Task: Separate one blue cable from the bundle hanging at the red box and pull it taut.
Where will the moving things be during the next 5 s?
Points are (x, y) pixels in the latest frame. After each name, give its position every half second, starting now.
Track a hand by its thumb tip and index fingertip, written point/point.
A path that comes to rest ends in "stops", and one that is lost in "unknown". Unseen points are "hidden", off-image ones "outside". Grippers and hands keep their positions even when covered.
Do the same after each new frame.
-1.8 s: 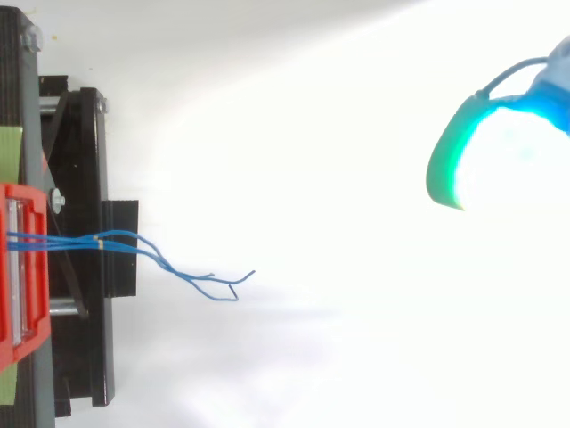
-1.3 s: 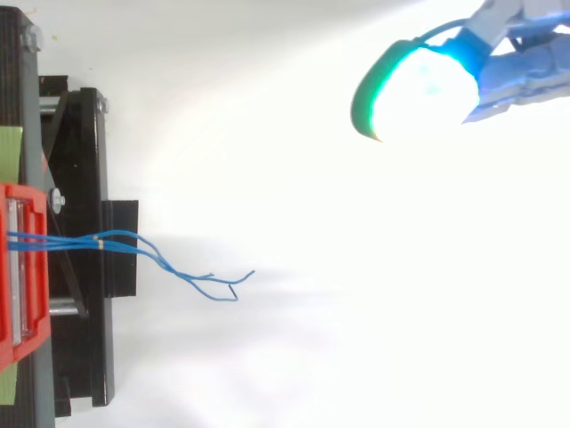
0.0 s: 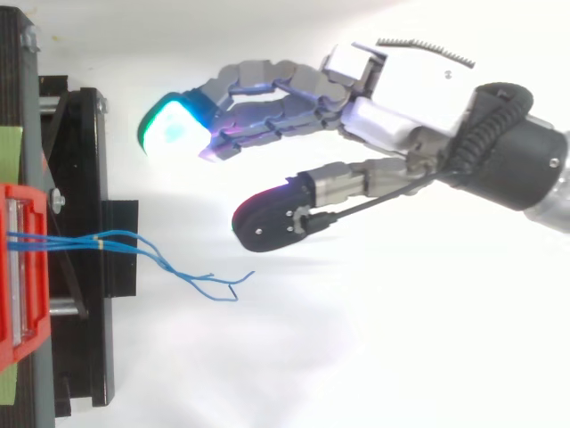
blue cable: (134, 235) (134, 235) (134, 235) (134, 235) (138, 241) (148, 251) (166, 256) (185, 248) (200, 239) (207, 230) (210, 221)
blue cable: (135, 251) (135, 251) (135, 251) (135, 251) (137, 253) (149, 264) (172, 273) (196, 267) (209, 260) (214, 253) (220, 245)
blue cable: (114, 249) (114, 249) (114, 249) (114, 249) (119, 251) (134, 261) (163, 271) (184, 264) (197, 260) (204, 256) (207, 251)
five-fingered robot hand: (234, 229)/(155, 154) (199, 240)/(129, 182) (188, 267)/(123, 217) (180, 284)/(114, 238) (175, 304)/(110, 260) (171, 315)/(122, 280) (173, 315)/(152, 295) (179, 293)/(169, 289) (190, 283)/(177, 280) (198, 275)/(183, 272) (201, 262)/(186, 265)

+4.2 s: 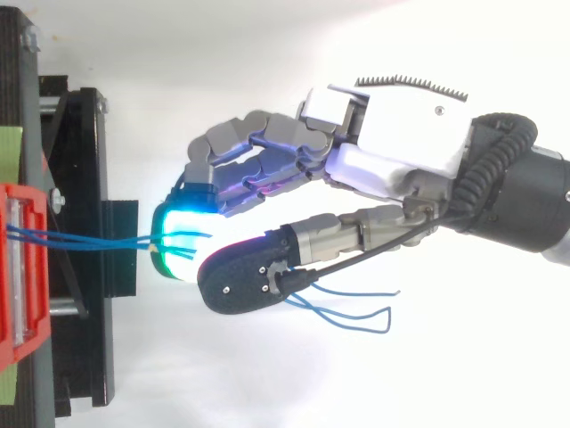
blue cable: (205, 235) (208, 226) (211, 218) (212, 212) (214, 208) (216, 204) stops
blue cable: (211, 258) (217, 250) (222, 242) (216, 239) (221, 241) (226, 243) (233, 244) (232, 245) (209, 249) (137, 260) (152, 260)
blue cable: (201, 259) (205, 254) (209, 249) (204, 245) (204, 249) (204, 253) (205, 253) (203, 254) (186, 255) (131, 261) (146, 262)
five-fingered robot hand: (196, 284)/(181, 276) (199, 270)/(184, 269) (202, 256)/(187, 262) (202, 259)/(191, 257) (209, 267)/(195, 256) (215, 276)/(198, 255) (210, 247)/(201, 255) (207, 247)/(203, 255) (213, 267)/(202, 254) (212, 241)/(201, 255) (203, 232)/(203, 254)

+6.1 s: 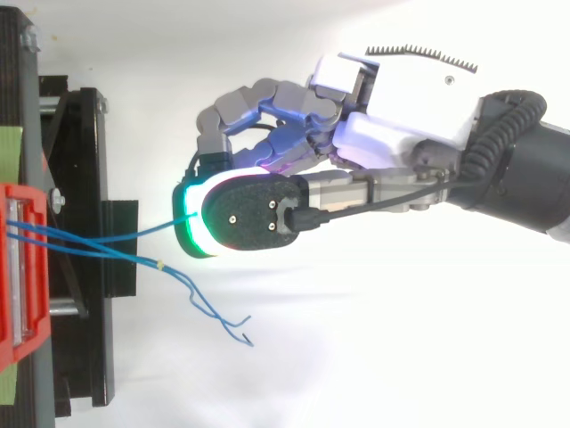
blue cable: (217, 208) (217, 214) (217, 220) (216, 212) (216, 212) (216, 214) (219, 219) (223, 228) (224, 236) stops
five-fingered robot hand: (199, 216)/(205, 254) (201, 226)/(204, 254) (204, 235)/(204, 254) (209, 218)/(199, 249) (211, 215)/(202, 245) (214, 214)/(207, 245) (222, 213)/(221, 245) (232, 219)/(232, 250) (235, 226)/(236, 257) (236, 213)/(239, 260) (240, 202)/(240, 260)

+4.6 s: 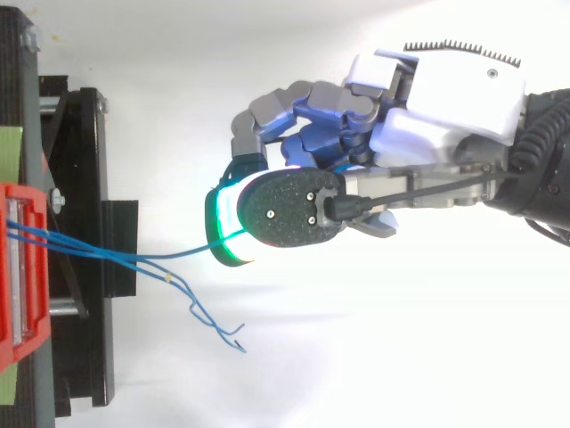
five-fingered robot hand: (236, 210)/(240, 260) (240, 200)/(240, 260) (245, 218)/(242, 263) (242, 249)/(242, 262) (244, 254)/(243, 263) (247, 253)/(244, 264) (241, 246)/(245, 264) (239, 238)/(245, 263) stops

